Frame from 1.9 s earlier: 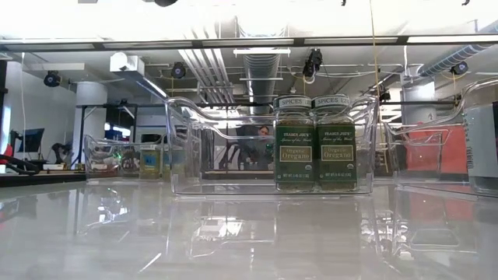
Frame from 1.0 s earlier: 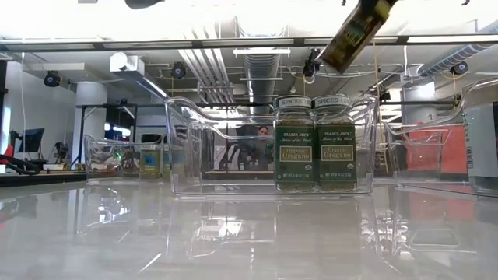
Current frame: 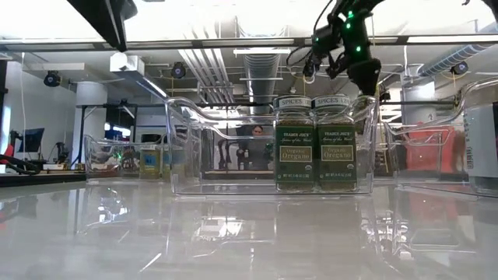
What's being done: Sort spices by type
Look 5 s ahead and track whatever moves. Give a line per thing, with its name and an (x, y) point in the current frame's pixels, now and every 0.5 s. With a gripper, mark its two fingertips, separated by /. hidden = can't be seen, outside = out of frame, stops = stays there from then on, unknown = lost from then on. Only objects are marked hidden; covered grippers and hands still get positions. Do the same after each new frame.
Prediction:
dark spice bottle with yellow label: (356, 128) (376, 145) (378, 148) (377, 150) (378, 152) stops
robot's left gripper: (123, 52)/(117, 48) (123, 51)/(118, 48) (120, 39)/(115, 34) (118, 32)/(114, 27) (120, 32)/(115, 26) (124, 33)/(120, 27) (126, 32)/(122, 26) (126, 32)/(122, 26) (126, 32)/(122, 26) (127, 32)/(123, 27) (153, 10)/(148, 3)
robot's right gripper: (372, 108)/(370, 106) (384, 127)/(379, 127) (386, 139)/(380, 138) (384, 143)/(378, 142) (381, 144)/(375, 144) (383, 150)/(376, 149) (382, 150)/(375, 149) (382, 151)/(374, 150) (377, 145)/(369, 144) (364, 118)/(362, 117) (283, 40)/(289, 53)

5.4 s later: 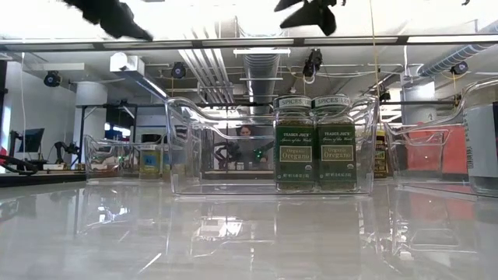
robot's left gripper: (153, 37)/(150, 33) (161, 57)/(157, 53) (134, 42)/(129, 38) (120, 38)/(114, 32) (102, 5)/outside (109, 11)/(100, 3) (117, 38)/(109, 31) (118, 41)/(109, 34) (118, 60)/(110, 54) (111, 68)/(100, 62) (114, 78)/(104, 74)
robot's right gripper: (272, 18)/(278, 30) (278, 49)/(281, 55) (293, 25)/(293, 33) (311, 31)/(311, 43) (343, 18)/(341, 31) (373, 24)/(368, 37) (374, 36)/(366, 50) (371, 39)/(366, 50) (402, 18)/(395, 29) (389, 52)/(384, 62) (388, 70)/(383, 77)

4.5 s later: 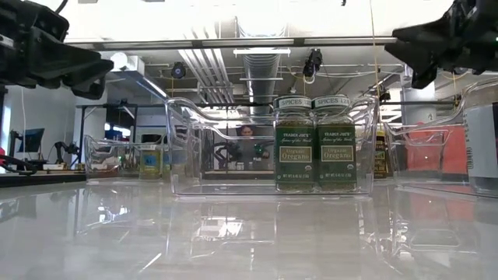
robot's left gripper: (111, 68)/(100, 62) (114, 78)/(104, 74) (116, 75)/(106, 70) stops
robot's right gripper: (389, 52)/(384, 62) (388, 70)/(383, 77) stops

